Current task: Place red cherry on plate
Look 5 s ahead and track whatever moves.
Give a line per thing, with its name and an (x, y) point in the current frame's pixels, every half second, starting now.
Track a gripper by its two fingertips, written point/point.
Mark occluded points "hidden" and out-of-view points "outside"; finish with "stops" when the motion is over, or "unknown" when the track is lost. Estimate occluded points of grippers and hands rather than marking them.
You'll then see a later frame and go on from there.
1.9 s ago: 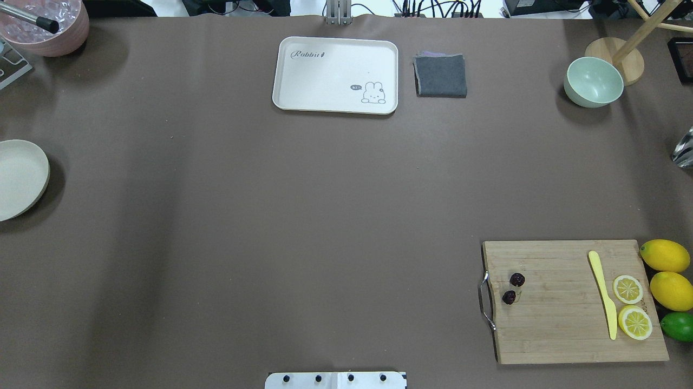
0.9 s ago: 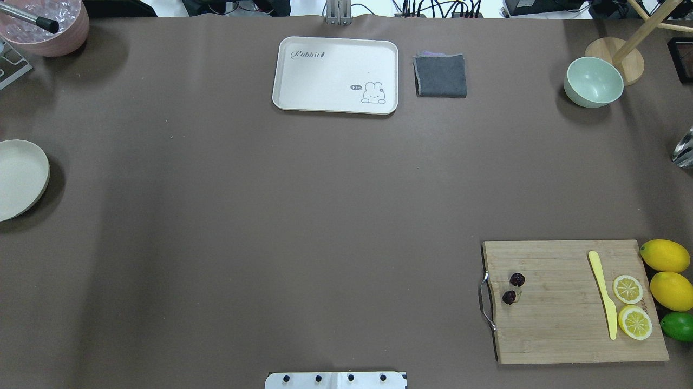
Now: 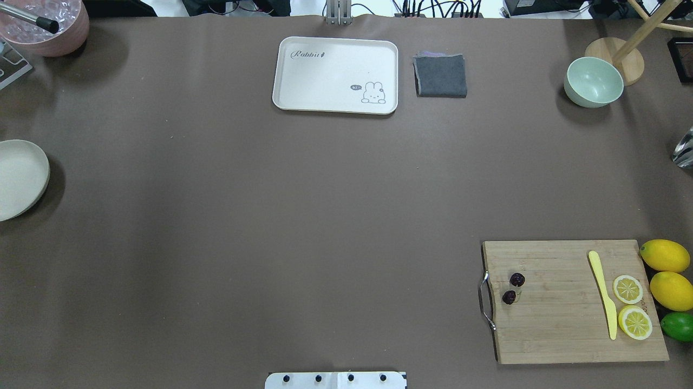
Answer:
round white plate: (5, 180) (5, 180) (5, 180) (5, 180) (5, 181) (1, 188) (5, 189) (27, 175) (52, 160) (126, 150) (253, 174)
robot's left gripper: outside outside outside outside outside outside outside outside (1, 177)/(3, 176) (104, 166)/(105, 165) (234, 199)/(235, 198)

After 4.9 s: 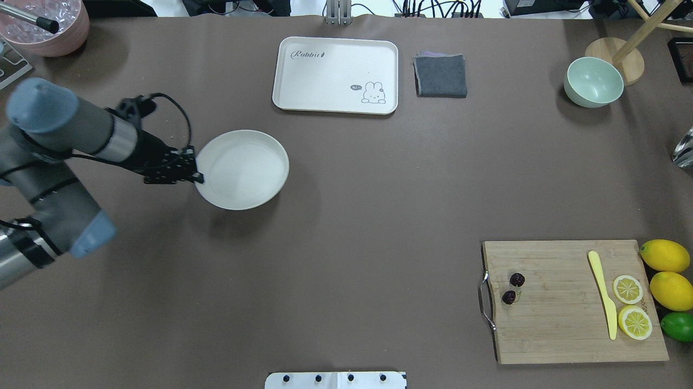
round white plate: (241, 170) (310, 195) (341, 212) (337, 212) stops
robot's left gripper: (217, 195)/(218, 194) (283, 219)/(285, 218) (294, 231)/(296, 230) (290, 228)/(292, 228) (283, 215)/(296, 212) (189, 179)/(226, 167) (21, 170)/(54, 164) outside outside stops

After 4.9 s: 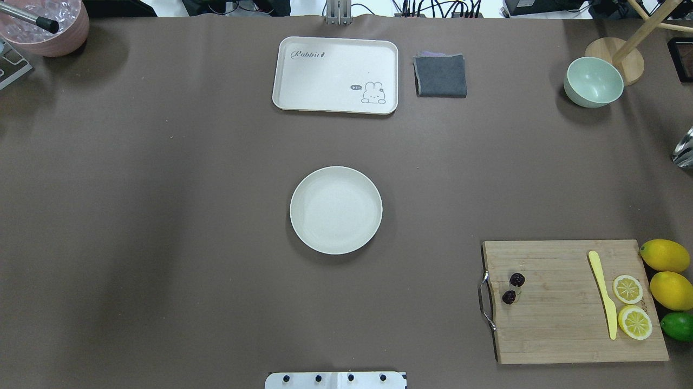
pair of dark red cherries: (513, 289) (513, 289) (513, 289) (513, 289) (513, 289) (513, 289) (512, 289) (509, 289) (519, 254) (525, 206) (478, 160)
robot's right gripper: outside (663, 188)/outside (576, 224)/(620, 218) (514, 265)/(556, 255) (495, 286)/(533, 279) (498, 290)/(528, 284) (505, 290)/(525, 286) (512, 288)/(514, 288) (524, 259)/(525, 259) (535, 196)/(536, 196) (465, 137)/(467, 137)

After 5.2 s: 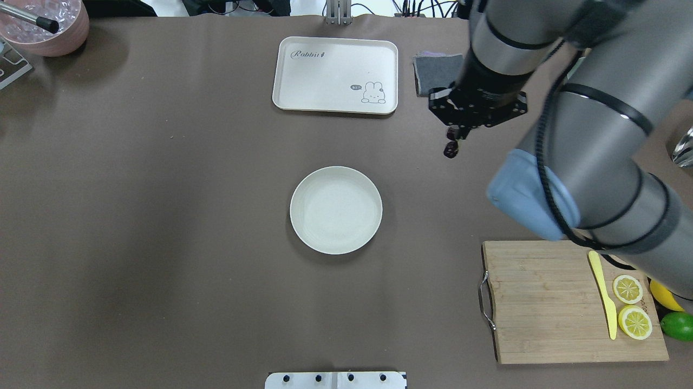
pair of dark red cherries: (452, 143) (361, 183) (334, 192) (331, 215) (330, 221) stops
robot's right gripper: (428, 139)/(429, 139) (360, 174)/(361, 174) (331, 184)/(333, 184) (329, 209)/(330, 209) (322, 215)/(325, 215) (315, 192)/(342, 187) (422, 146)/(465, 138) (574, 145)/(617, 132) (671, 147)/outside outside outside

